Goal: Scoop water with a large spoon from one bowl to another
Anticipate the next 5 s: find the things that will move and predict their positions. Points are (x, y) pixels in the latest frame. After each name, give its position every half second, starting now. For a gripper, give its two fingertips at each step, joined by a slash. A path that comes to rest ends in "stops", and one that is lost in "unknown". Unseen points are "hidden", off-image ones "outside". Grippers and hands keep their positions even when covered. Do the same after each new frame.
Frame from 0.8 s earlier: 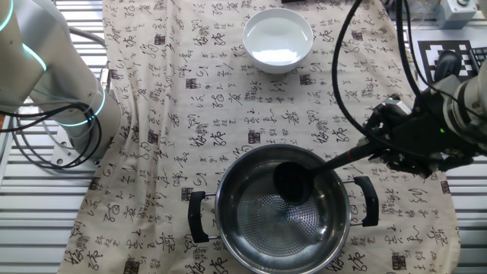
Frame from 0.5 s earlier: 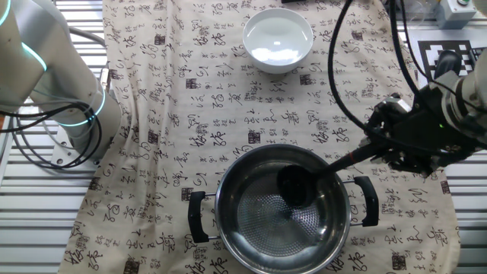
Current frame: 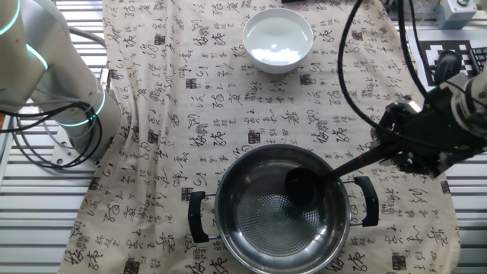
black ladle: (344, 169) (341, 166) (341, 161) (341, 162) (338, 171) (332, 176) (327, 180) (327, 180) (325, 179) (310, 183) (300, 185)
gripper: (373, 150)/(380, 160) (369, 144)/(375, 155) (369, 143)/(374, 154) (368, 147)/(374, 158) (363, 155)/(370, 165) (351, 159)/(358, 169) (350, 160)/(357, 170) (347, 161)/(354, 171) (344, 162)/(350, 172) (323, 164)/(330, 174) (319, 165)/(326, 174)

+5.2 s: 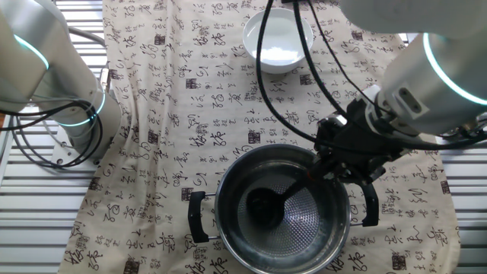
gripper: (319, 164)/(326, 173) (319, 163)/(326, 172) (320, 160)/(330, 173) (319, 158)/(332, 175) (334, 147)/(334, 148) (341, 138)/(341, 138) (338, 131)/(338, 131) (325, 105)/(325, 105) (323, 100)/(323, 100) (314, 82)/(314, 82) (314, 80)/(314, 80)

